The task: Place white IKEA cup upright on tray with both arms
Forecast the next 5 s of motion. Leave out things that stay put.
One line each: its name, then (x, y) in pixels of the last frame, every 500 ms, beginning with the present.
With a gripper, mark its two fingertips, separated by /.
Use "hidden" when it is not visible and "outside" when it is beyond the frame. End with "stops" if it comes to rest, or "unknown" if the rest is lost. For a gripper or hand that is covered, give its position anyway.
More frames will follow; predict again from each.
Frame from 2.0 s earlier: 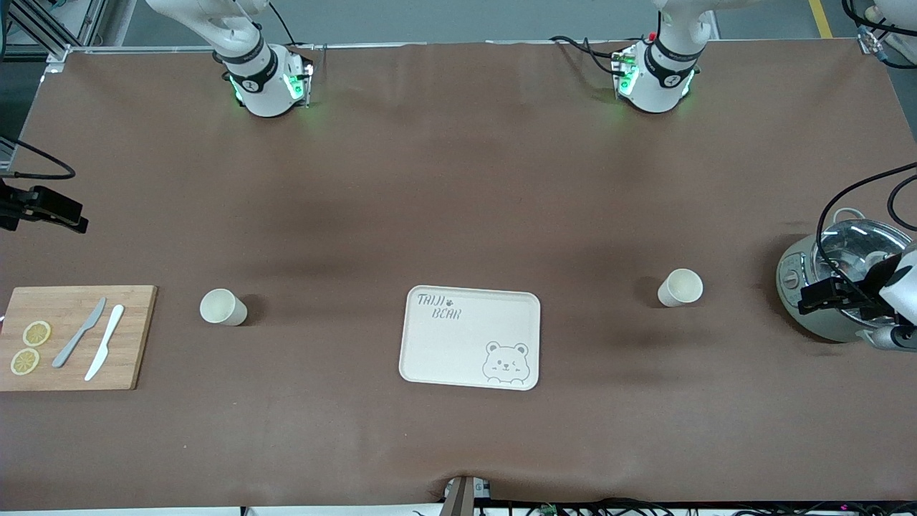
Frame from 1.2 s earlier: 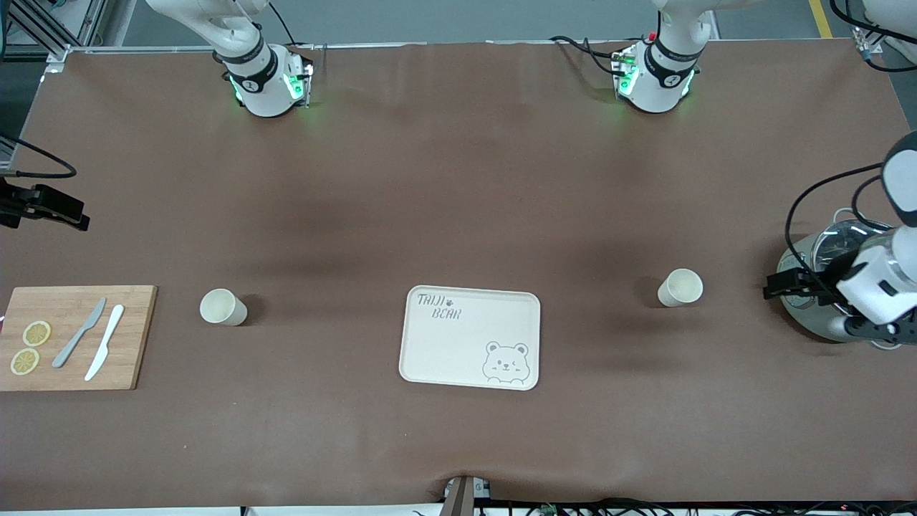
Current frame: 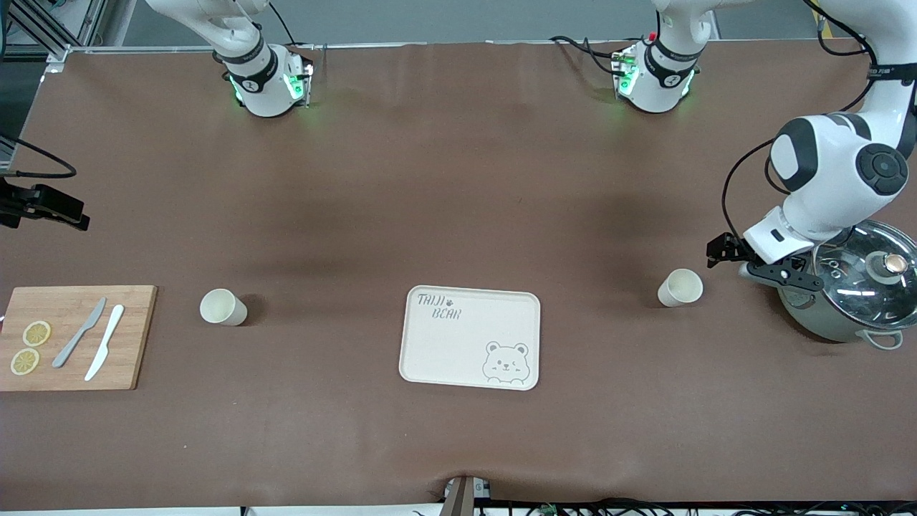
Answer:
white cup: (681, 288) (681, 288) (681, 288) (669, 292) (649, 298) (630, 305) (599, 317) (569, 328) (553, 330) (535, 321) (516, 312)
robot's left gripper: (711, 264)/(754, 276) (693, 283)/(734, 294) (679, 296)/(718, 308) (666, 296)/(704, 306) (668, 298)/(691, 302) (654, 307)/(655, 307) (612, 317)/(614, 316) (580, 329)/(581, 328) (557, 325)/(558, 325) (532, 312)/(533, 311) (523, 307)/(524, 307)

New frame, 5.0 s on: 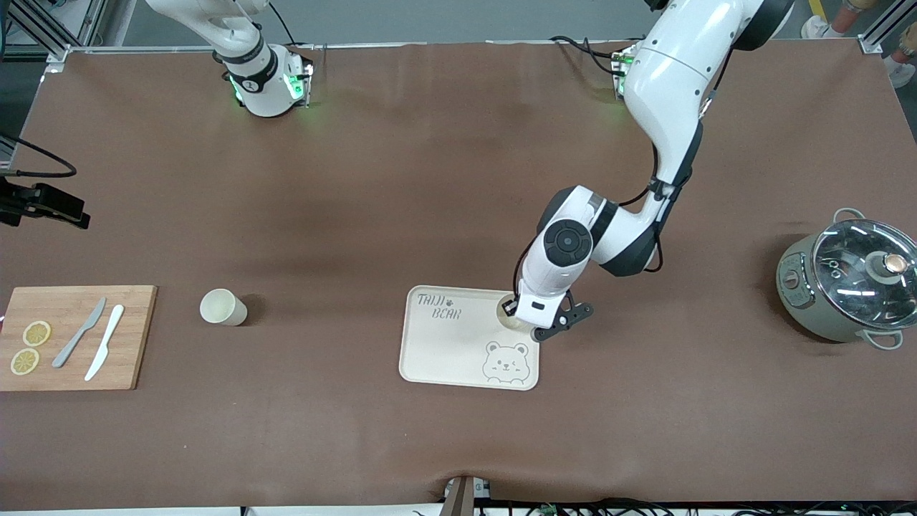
robot's left gripper: (523, 308)/(524, 307) (518, 311)/(519, 310) (513, 313)/(523, 308) (517, 314)/(552, 295) (587, 336)/(625, 315) (677, 347)/(725, 333) (706, 332)/(756, 329) (751, 283)/(803, 278) (739, 176)/(801, 182) (713, 189)/(774, 198) (739, 198)/(800, 203)
robot's right gripper: (22, 220)/(85, 223) (22, 220)/(85, 223) (21, 221)/(84, 224) (19, 227)/(82, 229) (80, 244)/(137, 241) (71, 259)/(130, 255) (68, 300)/(123, 294) (106, 316)/(154, 310) (125, 318)/(171, 309) (144, 313)/(187, 303) (155, 308)/(196, 298)

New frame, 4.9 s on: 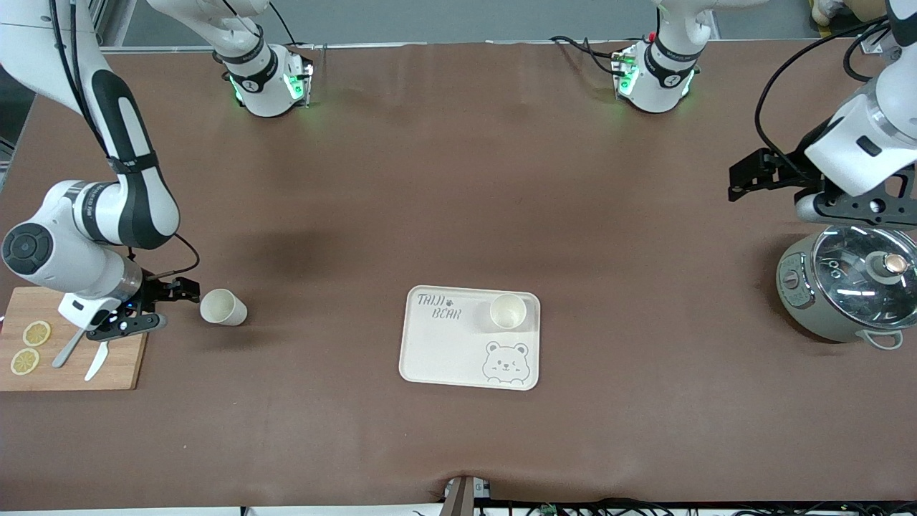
white cup: (223, 307) (223, 307) (223, 307) (223, 307) (223, 307) (223, 307) (223, 307) (222, 308) (234, 312) (307, 317) (401, 321)
robot's left gripper: (732, 196)/(793, 202) (759, 211)/(822, 214) (772, 223)/(836, 224) (775, 224)/(840, 225) (778, 229)/(844, 231) (777, 228)/(843, 230) (776, 224)/(841, 226) stops
robot's right gripper: (154, 308)/(195, 299) (160, 308)/(200, 299) (166, 314)/(206, 305) (178, 317)/(217, 308) (185, 318)/(224, 309) (188, 319)/(226, 310) (192, 319)/(226, 311) (210, 316)/(214, 315) (205, 316)/(207, 316) (303, 310)/(306, 310) (396, 321)/(398, 321)

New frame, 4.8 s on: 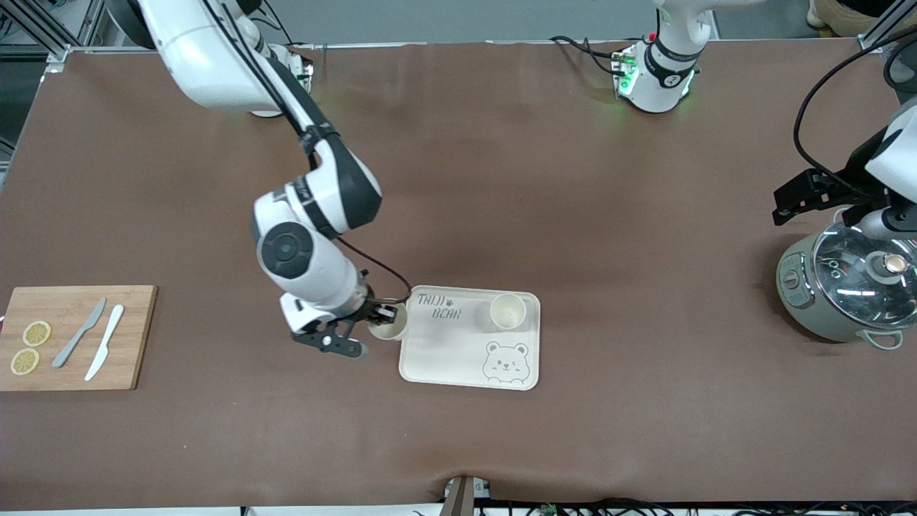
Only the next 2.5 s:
white cup: (388, 321) (427, 320) (437, 318) stops
robot's right gripper: (376, 319)/(378, 319) (415, 321)/(416, 321) (422, 320)/(424, 320) (424, 320)/(426, 321) (404, 319)/(432, 325) (330, 272)/(377, 281)

